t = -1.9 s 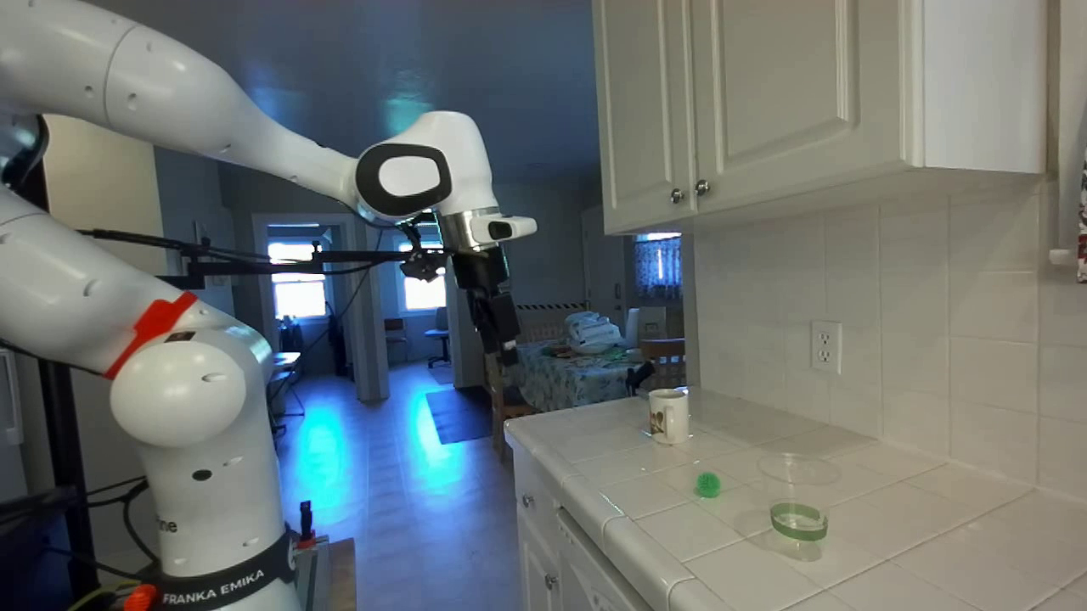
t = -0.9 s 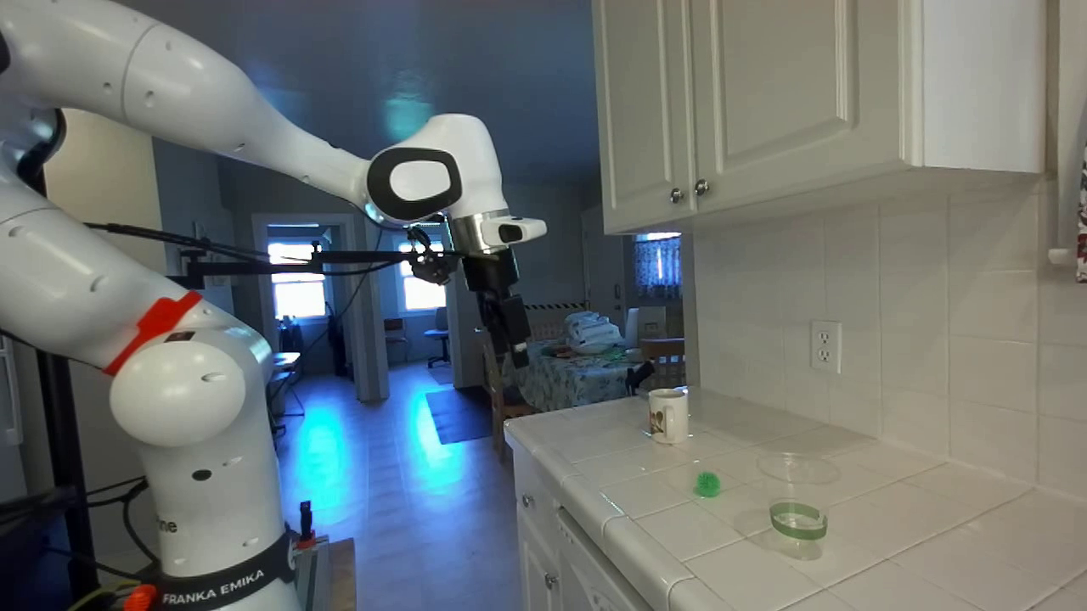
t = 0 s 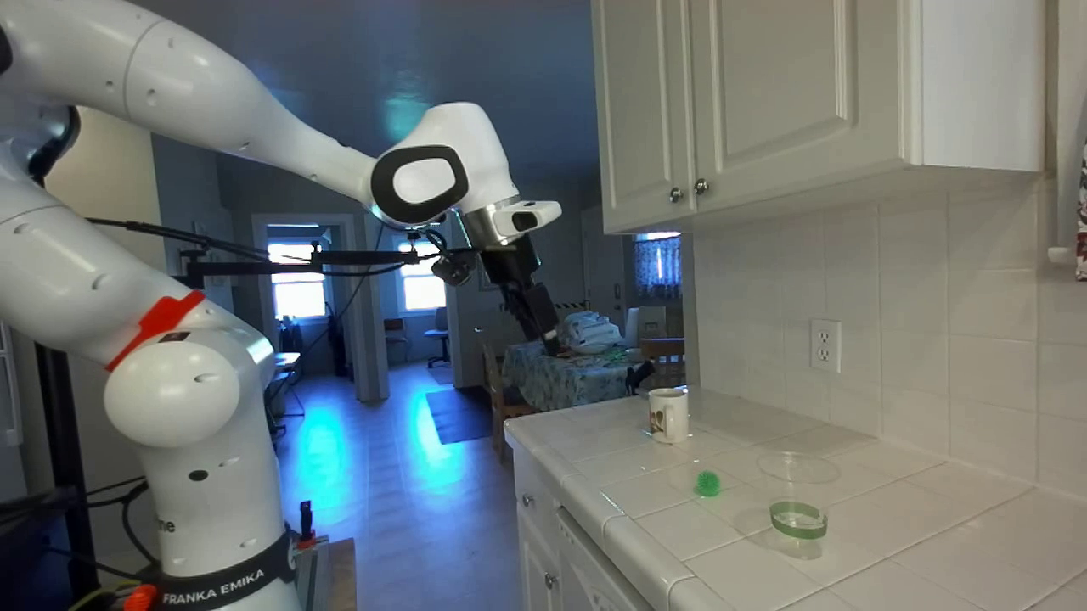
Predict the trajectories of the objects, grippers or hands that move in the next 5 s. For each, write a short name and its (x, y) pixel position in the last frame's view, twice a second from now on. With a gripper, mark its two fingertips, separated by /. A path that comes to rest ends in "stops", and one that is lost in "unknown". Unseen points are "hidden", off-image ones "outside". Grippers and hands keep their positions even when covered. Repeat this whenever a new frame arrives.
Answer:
gripper: (556, 353)/(535, 340) (594, 348)/(567, 335) (609, 359)/(577, 345) (613, 369)/(583, 353) (640, 398)/(613, 378) (665, 397)/(634, 380) (683, 407)/(651, 390) (694, 432)/(661, 413) (695, 439)/(662, 419) (694, 446)/(662, 426) (711, 458)/(675, 439)

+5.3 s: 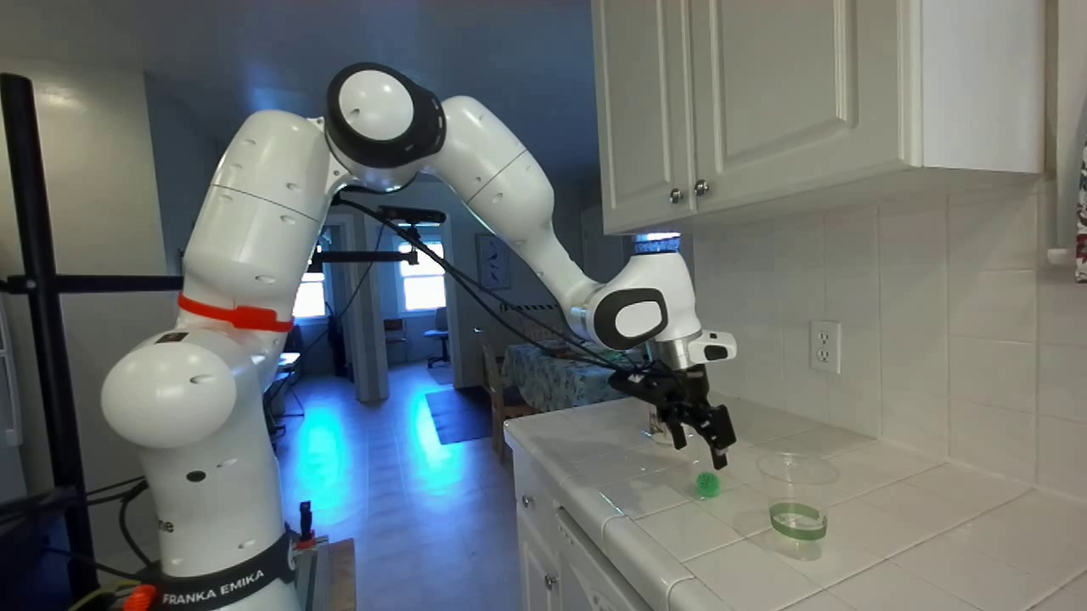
green spiky ball: (707, 485) (707, 485) (686, 493) (661, 502) (635, 504) (623, 501) (622, 501) (622, 501) (622, 501) (628, 498) (665, 492)
gripper: (721, 465)/(683, 448) (727, 476)/(692, 460) (712, 484)/(699, 478) (711, 484)/(711, 484) (712, 465)/(700, 460) (679, 463)/(650, 446) (654, 472)/(621, 451) (642, 490)/(608, 468) (631, 511)/(602, 491) (620, 512)/(610, 506) (625, 508)/(617, 503)

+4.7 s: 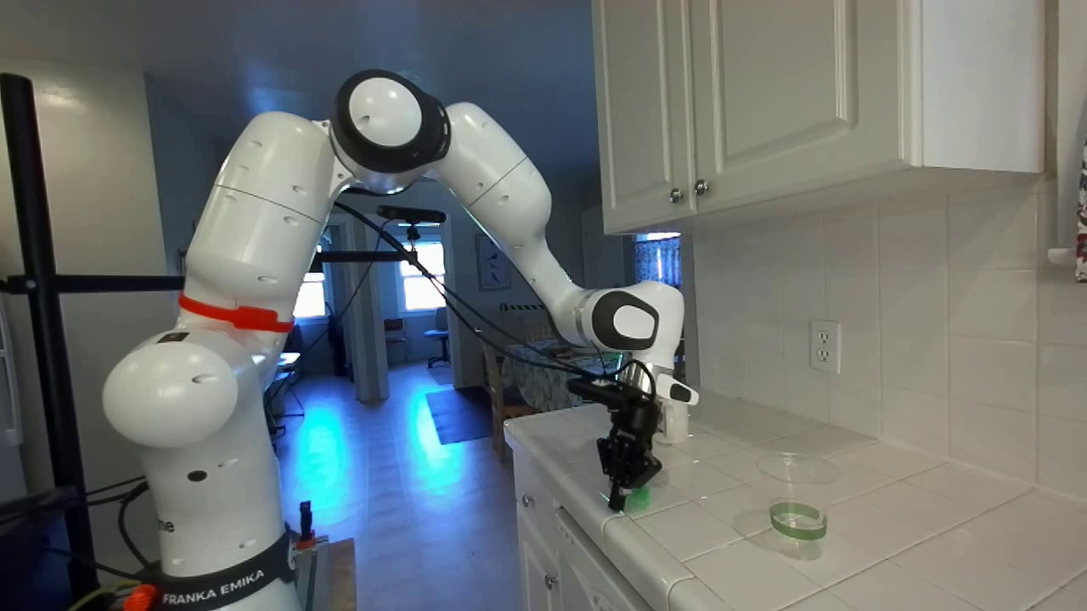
green spiky ball: (637, 497) (689, 488) (697, 483) (701, 479) (701, 478) (700, 477) (700, 476) (705, 466) (710, 457) (721, 435) (732, 414)
gripper: (617, 509)/(617, 509) (639, 502)/(621, 492) (699, 477)/(659, 463) (721, 467)/(682, 453) (716, 468)/(678, 453) (720, 476)/(682, 460) (713, 479)/(694, 471) (711, 476)/(700, 472) (721, 458)/(710, 454) (731, 426)/(720, 422) (749, 412)/(738, 407)

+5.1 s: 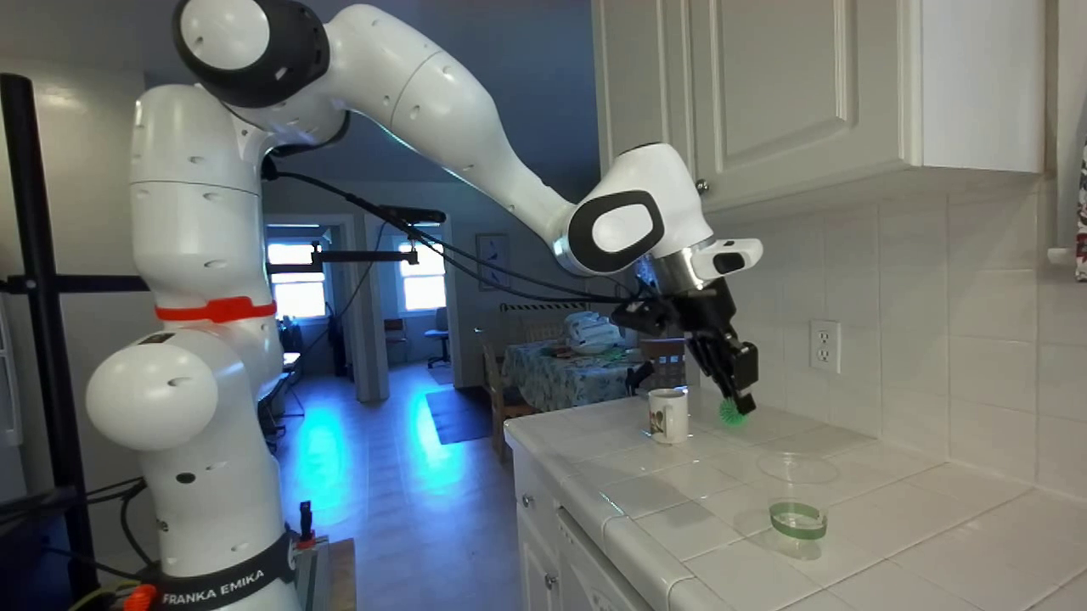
green spiky ball: (734, 411) (751, 412) (774, 421) (790, 445) (800, 508) (816, 557) (851, 580) (900, 589) (939, 591) (952, 591) (950, 592)
clear plastic cup with green band: (798, 506) (798, 506) (798, 506) (797, 507) (794, 514) (801, 547) (848, 582) (915, 590) (957, 591) stops
gripper: (749, 412)/(738, 407) (766, 414)/(756, 408) (790, 424)/(779, 417) (806, 437)/(795, 430) (816, 448)/(790, 431) (822, 448)/(782, 422) (816, 454)/(779, 427) (790, 484)/(763, 449) (832, 526)/(802, 481) (897, 562)/(857, 504) (905, 566)/(865, 505)

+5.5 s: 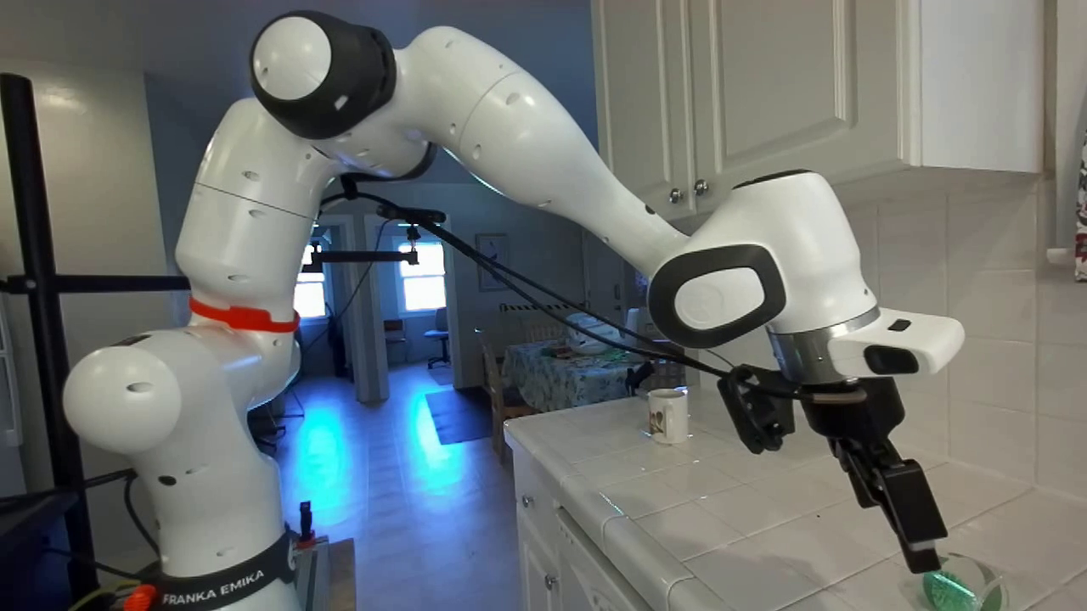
green spiky ball: (948, 592) (943, 592) (943, 589) (938, 584) (930, 571) (954, 547) (956, 544) (961, 550) (946, 558) (946, 569) (946, 569)
clear plastic cup with green band: (961, 591) (953, 587) (951, 580) (950, 574) (952, 562) (986, 538) (979, 519) (969, 521) (946, 529) stops
gripper: (925, 571)/(874, 512) (990, 585)/(912, 526) (1013, 591)/(925, 531) (1009, 597)/(929, 539) (1000, 571)/(956, 541) (981, 499)/(975, 496) (957, 468)/(951, 466) (945, 472)/(940, 471) (919, 481)/(914, 481) (931, 494)/(896, 494) (946, 474)/(873, 473)

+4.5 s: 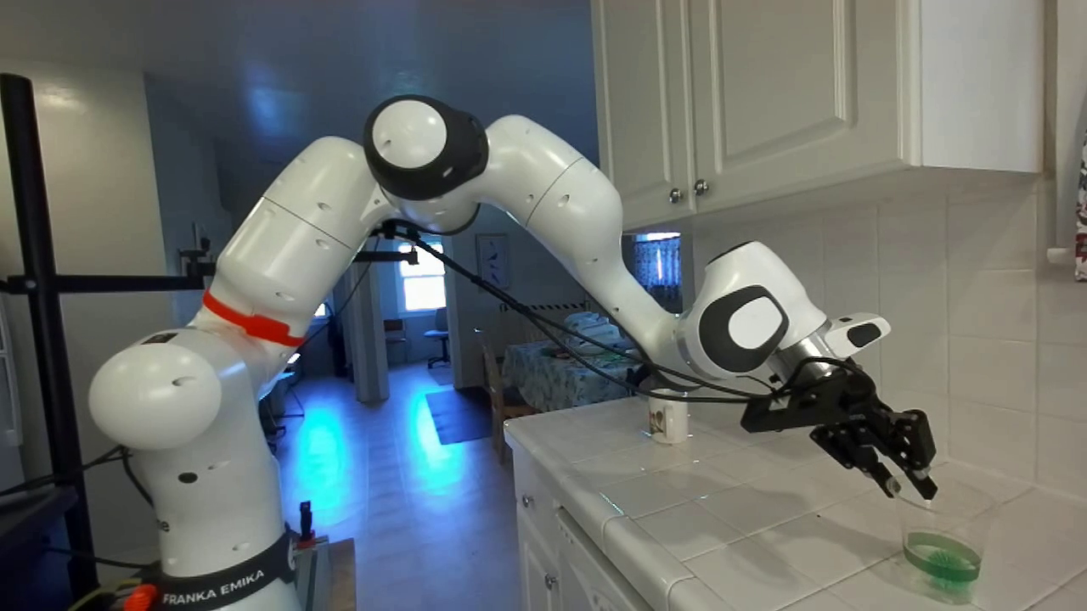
green spiky ball: (946, 569) (946, 569) (946, 569) (946, 569) (946, 569) (946, 569) (943, 566) (933, 557) (923, 548) (876, 497) (800, 431)
clear plastic cup with green band: (943, 536) (943, 536) (943, 536) (943, 536) (943, 536) (943, 536) (940, 534) (931, 526) (922, 518) (874, 471) (795, 407)
gripper: (930, 494)/(897, 494) (946, 476)/(875, 475) (941, 477)/(868, 462) (922, 497)/(864, 455) (917, 522)/(871, 469) (916, 528)/(886, 470) (929, 535)/(916, 474) (939, 542)/(933, 506) (937, 515)/(936, 511) (882, 459)/(880, 456) (802, 388)/(799, 387)

